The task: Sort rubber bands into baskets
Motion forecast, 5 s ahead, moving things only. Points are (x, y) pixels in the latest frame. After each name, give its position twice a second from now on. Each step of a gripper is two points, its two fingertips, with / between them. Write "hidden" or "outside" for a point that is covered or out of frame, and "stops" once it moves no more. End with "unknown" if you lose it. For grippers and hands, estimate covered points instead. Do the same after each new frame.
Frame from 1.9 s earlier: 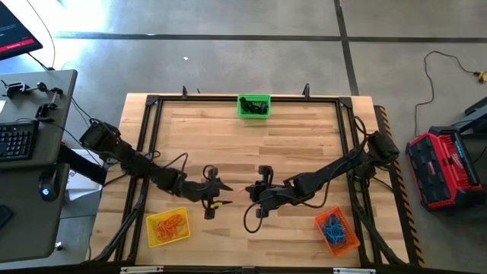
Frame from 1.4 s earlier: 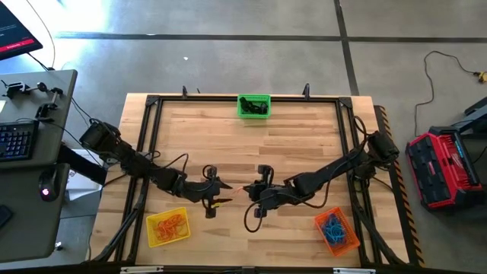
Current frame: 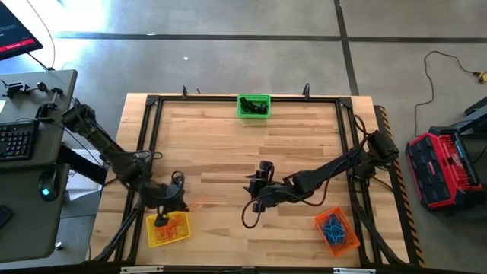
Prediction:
orange rubber band: (196, 205) (174, 222) stops
robot's left gripper: (190, 210)/(190, 210) (169, 230)/(169, 230) (167, 228)/(167, 229) (168, 225)/(166, 231) (169, 226)/(167, 233) (179, 218)/(178, 220) (191, 206)/(191, 206) (201, 196)/(201, 196) (207, 191)/(207, 191) (205, 183)/(205, 183) (207, 167)/(207, 167)
robot's right gripper: (244, 187)/(246, 178) (244, 186)/(246, 177) (244, 182)/(246, 174) (244, 183)/(245, 174) (244, 185)/(245, 176) (246, 185)/(246, 184) (246, 184)/(246, 184) (241, 183)/(241, 183) (238, 180)/(238, 180) (252, 177)/(252, 177) (283, 165)/(283, 165)

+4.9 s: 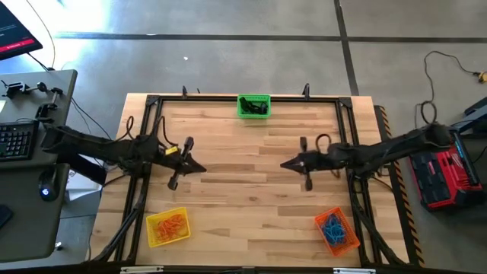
robot's left gripper: (206, 171)/(206, 171) (208, 157)/(208, 157) (202, 151)/(202, 151) (186, 149)/(186, 149) (188, 148)/(188, 148) (191, 144)/(191, 144) (191, 138)/(191, 138) stops
robot's right gripper: (279, 166)/(279, 166) (291, 159)/(291, 159) (305, 155)/(305, 155) (308, 153)/(308, 153) (307, 152)/(307, 152) (308, 142)/(308, 142) (309, 135)/(309, 135) stops

